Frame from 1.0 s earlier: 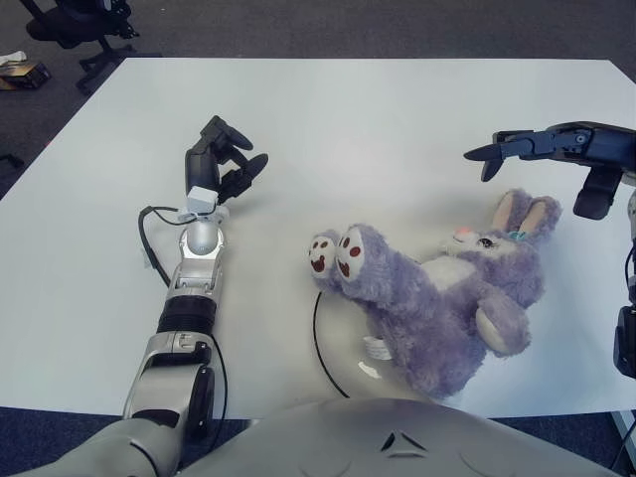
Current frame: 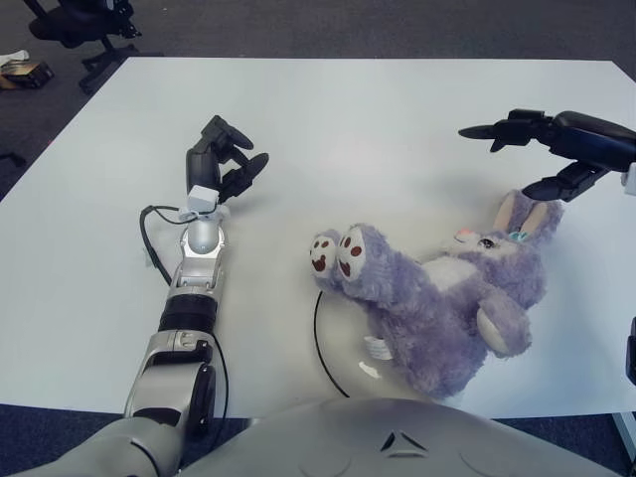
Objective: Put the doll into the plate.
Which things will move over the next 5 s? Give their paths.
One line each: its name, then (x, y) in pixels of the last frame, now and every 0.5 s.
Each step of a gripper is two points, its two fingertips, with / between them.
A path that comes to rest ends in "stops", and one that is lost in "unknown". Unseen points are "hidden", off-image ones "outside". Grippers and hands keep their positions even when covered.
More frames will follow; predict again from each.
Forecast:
purple plush rabbit doll: (443, 296) (443, 296) (443, 296) (443, 296) (442, 296) (439, 295) (434, 296) (432, 299) (433, 308) (430, 310) (420, 310)
white plate with black rim: (385, 332) (385, 332) (385, 332) (385, 332) (385, 332) (384, 332) (383, 332) (381, 333) (379, 332) (375, 332) (367, 332)
right gripper: (523, 192)/(459, 132) (511, 175)/(476, 125) (500, 165)/(490, 124) (500, 171)/(497, 140) (504, 171)/(502, 144) (496, 174)/(496, 146) (475, 170)/(485, 146) (458, 168)/(467, 150) (444, 169)/(454, 151) (437, 170)/(447, 151) (429, 169)/(440, 151)

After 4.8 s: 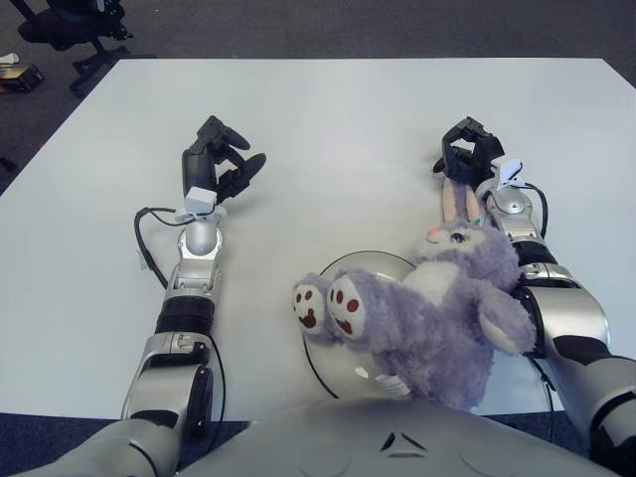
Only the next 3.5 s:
purple plush rabbit doll: (426, 310) (411, 310) (395, 309) (380, 309) stops
white plate with black rim: (373, 332) (359, 332) (345, 331) (332, 331) stops
right gripper: (433, 170)/(444, 151) (423, 168)/(435, 150) (412, 166)/(425, 148) (401, 164)/(415, 147) (406, 164)/(420, 147) (411, 164)/(424, 147) (417, 162)/(434, 145) (421, 164)/(439, 149)

